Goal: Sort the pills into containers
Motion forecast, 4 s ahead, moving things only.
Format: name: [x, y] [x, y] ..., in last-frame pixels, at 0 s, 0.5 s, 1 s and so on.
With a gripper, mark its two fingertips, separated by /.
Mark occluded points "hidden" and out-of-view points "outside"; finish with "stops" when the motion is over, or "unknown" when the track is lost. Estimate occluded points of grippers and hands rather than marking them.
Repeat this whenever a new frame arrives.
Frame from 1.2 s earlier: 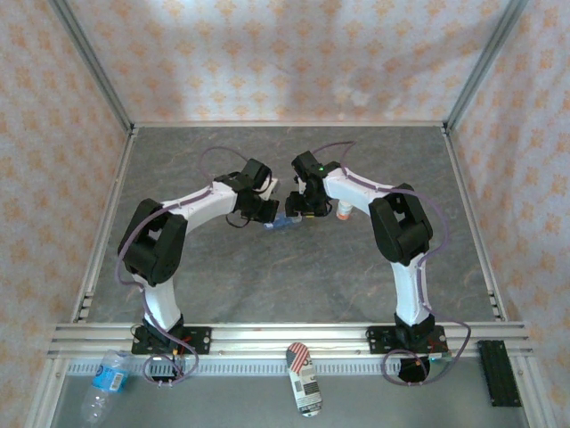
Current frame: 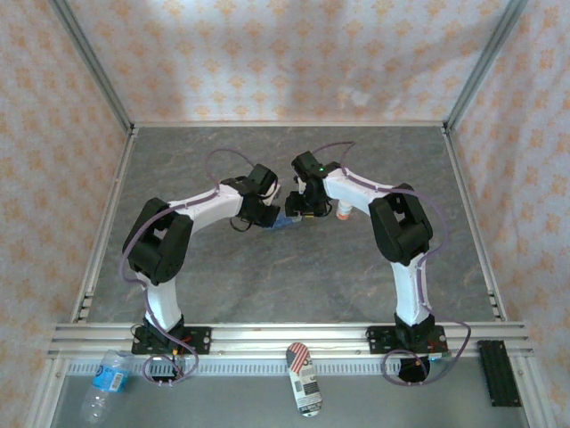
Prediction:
robot's left gripper: [269, 221]/[269, 221] [269, 221]/[269, 221] [266, 210]/[274, 213] [233, 158]/[267, 162] [181, 163]/[218, 161] [162, 196]/[197, 192] [163, 205]/[196, 201] [174, 205]/[205, 203] [172, 196]/[203, 194]
robot's right gripper: [291, 215]/[306, 215] [291, 215]/[306, 215] [292, 214]/[306, 214] [293, 178]/[312, 179] [369, 137]/[400, 150] [408, 181]/[439, 197] [407, 201]/[436, 215] [387, 204]/[417, 213] [389, 194]/[418, 203]

